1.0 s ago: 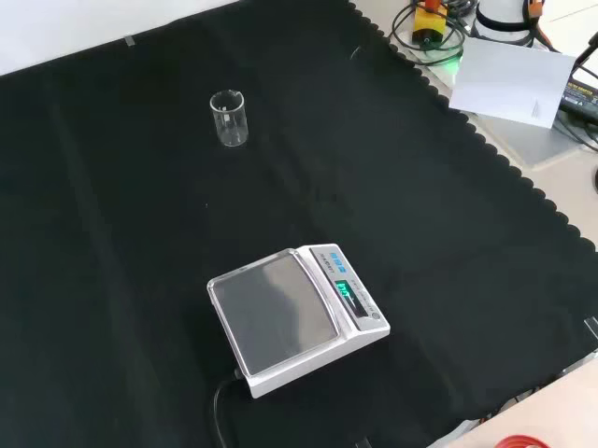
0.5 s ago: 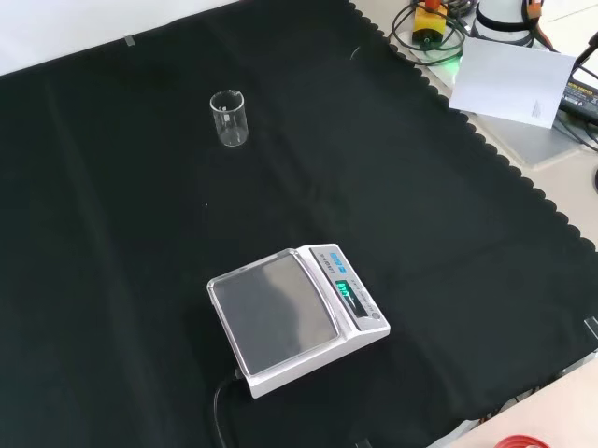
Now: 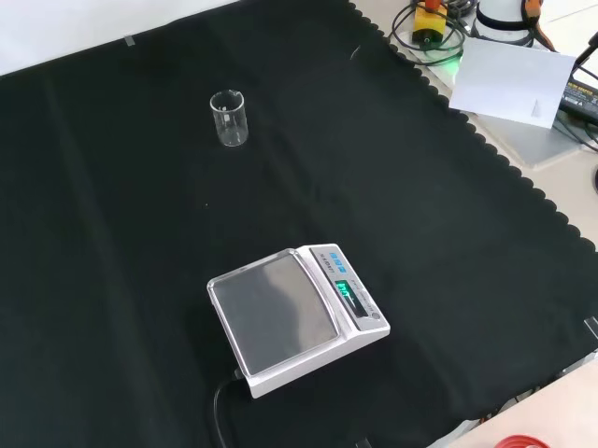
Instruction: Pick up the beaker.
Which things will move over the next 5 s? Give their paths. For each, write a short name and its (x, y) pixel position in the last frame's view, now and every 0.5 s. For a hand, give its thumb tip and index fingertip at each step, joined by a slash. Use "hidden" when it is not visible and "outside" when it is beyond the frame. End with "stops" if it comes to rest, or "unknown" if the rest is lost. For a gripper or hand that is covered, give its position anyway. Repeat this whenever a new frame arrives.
white robot hand: outside outside outside (307, 81)/(235, 54) (293, 88)/(222, 63) (269, 100)/(200, 78) (246, 112)/(178, 93) (246, 119)/(189, 103) (246, 126)/(200, 112) (245, 131)/(210, 119) (247, 132)/(206, 119)

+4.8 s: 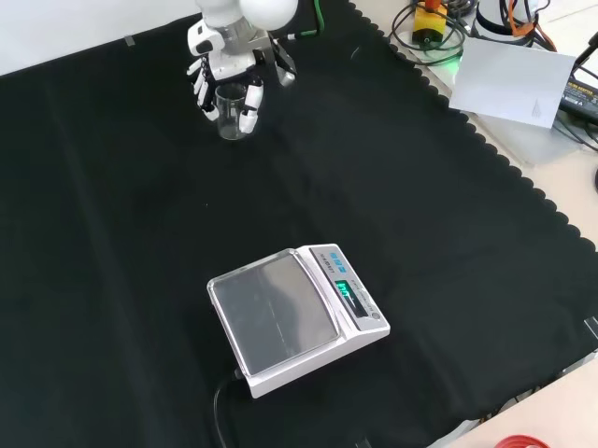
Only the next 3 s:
clear glass beaker: (232, 111) (229, 115) (231, 117) (232, 115) (231, 114) (226, 106) (222, 101)
white robot hand: (245, 130)/(214, 117) (250, 135)/(195, 121) (255, 133)/(201, 122) (254, 127)/(211, 115) (253, 127)/(211, 112) (249, 120)/(206, 105) (247, 116)/(199, 100)

